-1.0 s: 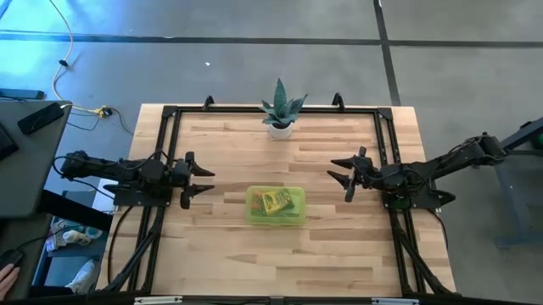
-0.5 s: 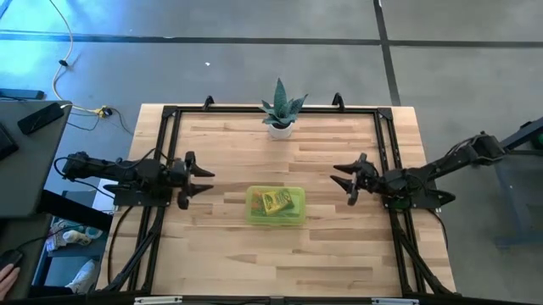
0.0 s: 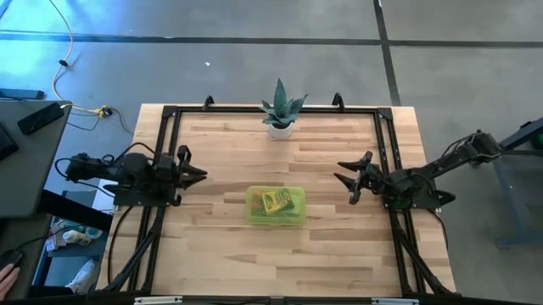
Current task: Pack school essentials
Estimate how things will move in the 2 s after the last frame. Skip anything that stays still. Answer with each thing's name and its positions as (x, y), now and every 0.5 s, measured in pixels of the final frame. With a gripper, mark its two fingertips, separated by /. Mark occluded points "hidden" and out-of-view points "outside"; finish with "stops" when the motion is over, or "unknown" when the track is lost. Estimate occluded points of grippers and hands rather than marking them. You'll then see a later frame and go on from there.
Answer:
robot's right gripper: (333, 174)/(336, 164) (338, 167)/(342, 158) (339, 164)/(339, 164) (337, 169)/(337, 168) (337, 170)/(337, 170)

